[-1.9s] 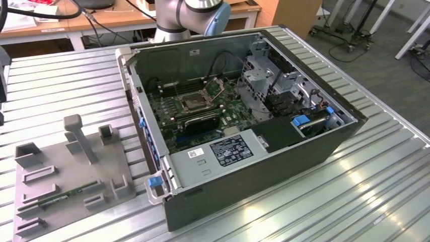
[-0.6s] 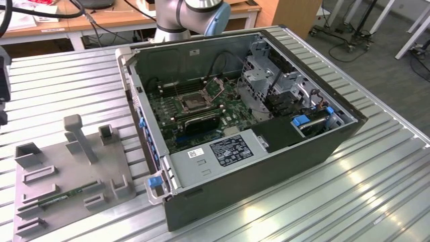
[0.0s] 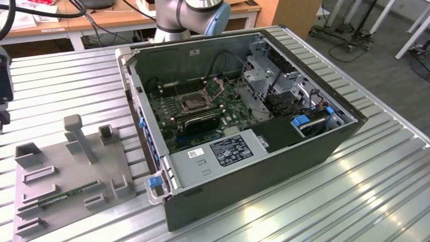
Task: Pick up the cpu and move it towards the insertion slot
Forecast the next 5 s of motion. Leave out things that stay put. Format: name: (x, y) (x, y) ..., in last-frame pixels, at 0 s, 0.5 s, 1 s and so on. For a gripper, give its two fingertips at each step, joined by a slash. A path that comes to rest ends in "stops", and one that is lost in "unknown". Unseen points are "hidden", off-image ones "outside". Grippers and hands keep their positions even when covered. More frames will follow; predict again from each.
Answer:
gripper: (59, 157)/(29, 167) (61, 157)/(30, 166) (61, 157)/(30, 166) (60, 155)/(29, 165) (60, 155)/(29, 165) (60, 155)/(29, 164) (62, 155)/(31, 164) (64, 154)/(33, 163) (66, 153)/(36, 163) (70, 152)/(39, 162) (73, 152)/(43, 161)

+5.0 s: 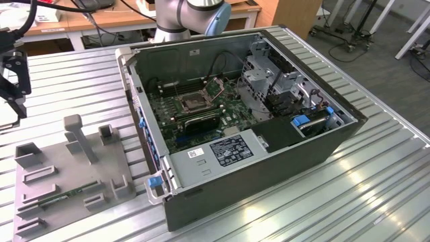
silver square CPU chip: (2, 119) (5, 118) (9, 117) (13, 117) (17, 116) (21, 115) (25, 114) (29, 113) (34, 112) (37, 111) (40, 111)
gripper: (73, 152)/(43, 161) (76, 151)/(46, 160) (79, 150)/(50, 159) (82, 149)/(53, 158) (86, 148)/(57, 157) (89, 147)/(61, 156) (92, 146)/(64, 155) (95, 145)/(68, 154) (98, 144)/(71, 153) (101, 144)/(74, 152) (104, 143)/(77, 151)

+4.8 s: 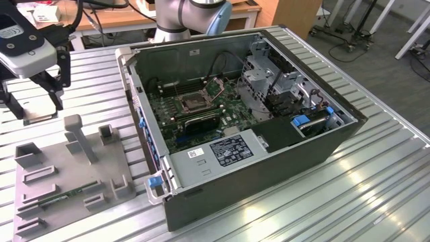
silver square CPU chip: (39, 111) (42, 110) (46, 109) (49, 109) (52, 108) (56, 107) (60, 106) (64, 106) (68, 105) (72, 104) (76, 103)
gripper: (103, 143)/(76, 151) (106, 142)/(78, 151) (108, 142)/(81, 150) (110, 141)/(84, 149) (113, 140)/(86, 148) (115, 140)/(89, 148) (118, 139)/(92, 147) (122, 138)/(96, 146) (125, 137)/(99, 145) (128, 136)/(103, 144) (131, 135)/(106, 143)

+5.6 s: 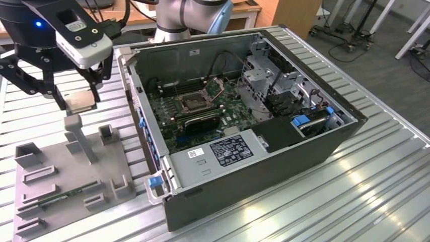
silver square CPU chip: (80, 102) (83, 101) (86, 101) (89, 100) (92, 99) (95, 99) (98, 98) (101, 98) (104, 97) (106, 96) (109, 96)
gripper: (134, 134)/(110, 142) (136, 134)/(112, 141) (139, 133)/(114, 140) (141, 132)/(117, 140) (144, 132)/(120, 139) (147, 131)/(123, 138) (149, 130)/(126, 137) (152, 129)/(129, 136) (154, 129)/(131, 136) stops

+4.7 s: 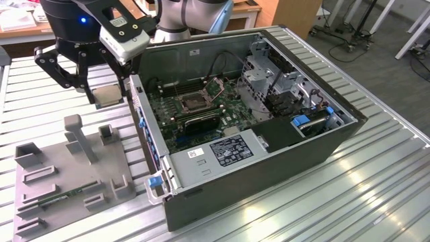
silver square CPU chip: (107, 96) (109, 96) (111, 95) (113, 95) (116, 94) (119, 94) (122, 93) (126, 92) (129, 91) (132, 90) (136, 90)
gripper: (156, 128)/(133, 135) (157, 128)/(134, 135) (158, 128)/(135, 135) (160, 127)/(138, 134) (163, 126)/(141, 133) (166, 125)/(144, 132) (169, 125)/(147, 131) (171, 124)/(150, 130) (174, 123)/(153, 130) (177, 122)/(155, 129) (179, 122)/(158, 128)

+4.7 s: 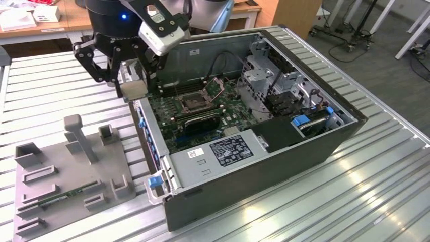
silver square CPU chip: (134, 90) (137, 90) (140, 89) (143, 88) (146, 88) (148, 87) (150, 87) (152, 87) (154, 86) (155, 86) (157, 85)
gripper: (178, 122)/(157, 129) (180, 121)/(159, 128) (183, 121)/(162, 127) (186, 120)/(165, 126) (188, 119)/(168, 125) (190, 118)/(170, 125) (192, 118)/(172, 124) (192, 118)/(172, 124) (192, 118)/(172, 124) (194, 118)/(174, 124) (197, 117)/(177, 123)

